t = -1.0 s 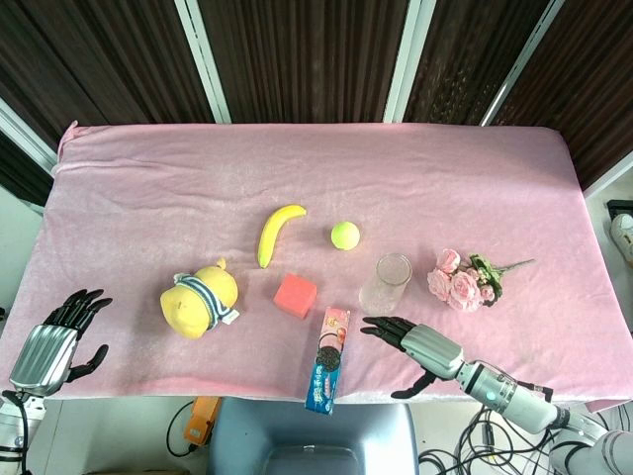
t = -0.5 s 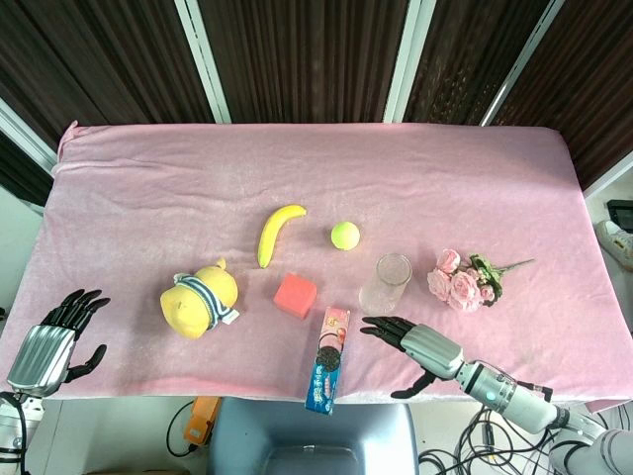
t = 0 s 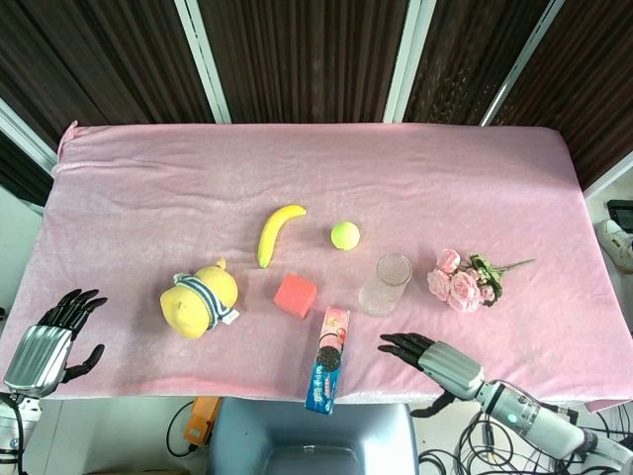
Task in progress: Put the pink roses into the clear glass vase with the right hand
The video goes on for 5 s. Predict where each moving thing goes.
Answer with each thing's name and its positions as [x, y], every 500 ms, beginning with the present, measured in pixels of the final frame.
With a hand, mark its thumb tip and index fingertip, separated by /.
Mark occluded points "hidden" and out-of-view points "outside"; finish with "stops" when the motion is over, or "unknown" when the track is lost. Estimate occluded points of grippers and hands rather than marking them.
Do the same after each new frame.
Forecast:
pink rose bouquet: [468, 280] [468, 280] [468, 280] [467, 279] [475, 279] [491, 271] [483, 257] [469, 258] [439, 260] [428, 259] [422, 253]
right robot hand: [411, 414]/[379, 347] [470, 369]/[463, 300] [477, 332]/[475, 266] [461, 315]/[459, 255] [460, 305]/[458, 253] [493, 291]/[483, 246] [485, 269]/[475, 230] [457, 267]/[445, 234] [425, 268]/[409, 238] [415, 262]/[400, 237] [409, 254]/[399, 236]

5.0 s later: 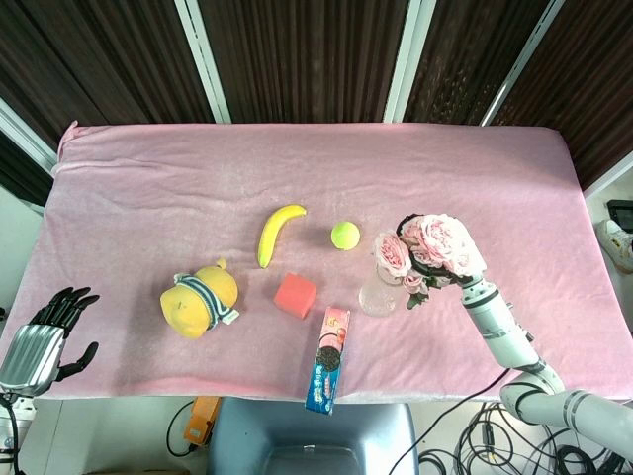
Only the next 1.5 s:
right robot hand: [409, 254]/[399, 236] [402, 265]/[388, 220] [400, 291]/[407, 210] [430, 310]/[447, 236]

